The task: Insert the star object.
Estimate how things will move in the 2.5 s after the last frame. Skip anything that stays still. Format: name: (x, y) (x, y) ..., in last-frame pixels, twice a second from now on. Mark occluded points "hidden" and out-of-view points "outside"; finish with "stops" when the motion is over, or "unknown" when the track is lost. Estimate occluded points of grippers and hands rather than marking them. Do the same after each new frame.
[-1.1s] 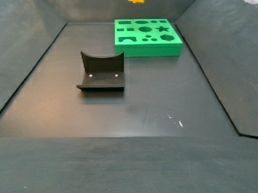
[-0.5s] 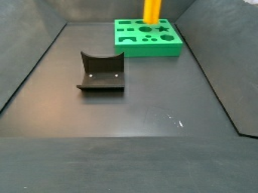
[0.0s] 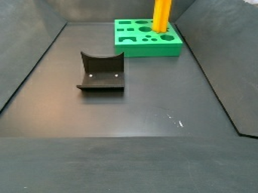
yellow star peg: (162, 16) (164, 15) (164, 15) (166, 15) stops

